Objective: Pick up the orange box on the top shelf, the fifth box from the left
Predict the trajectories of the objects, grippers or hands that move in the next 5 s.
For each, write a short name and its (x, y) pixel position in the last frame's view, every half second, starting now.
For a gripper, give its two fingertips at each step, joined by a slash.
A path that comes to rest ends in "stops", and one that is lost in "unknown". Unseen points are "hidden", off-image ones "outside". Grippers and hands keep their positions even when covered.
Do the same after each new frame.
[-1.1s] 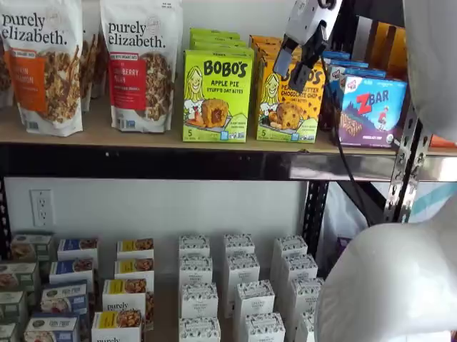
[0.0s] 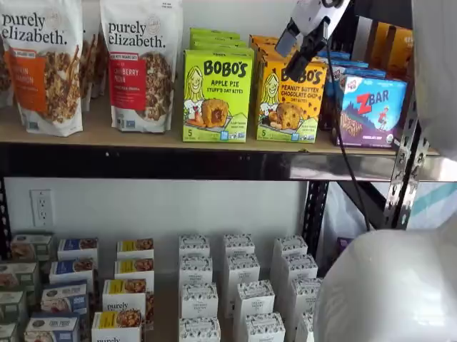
robot gripper: (292, 78)/(281, 54) (297, 68)/(290, 39) (302, 66)/(295, 36) (308, 76)/(300, 45) (312, 83)/(304, 53) (313, 85)/(304, 57) (314, 86)/(303, 59) (315, 87)/(303, 60) (315, 88)/(303, 60) (314, 90)/(303, 63) (313, 93)/(302, 66)

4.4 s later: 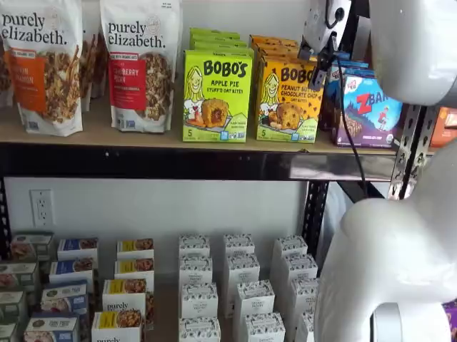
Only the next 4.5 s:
robot gripper: (314, 90)/(303, 62) (313, 93)/(302, 65) (313, 96)/(302, 69) (311, 98)/(302, 72) (310, 99)/(302, 77) (308, 99)/(302, 79) (306, 98)/(301, 79) (307, 99)/(302, 79) (309, 96)/(304, 76) (316, 91)/(310, 72)

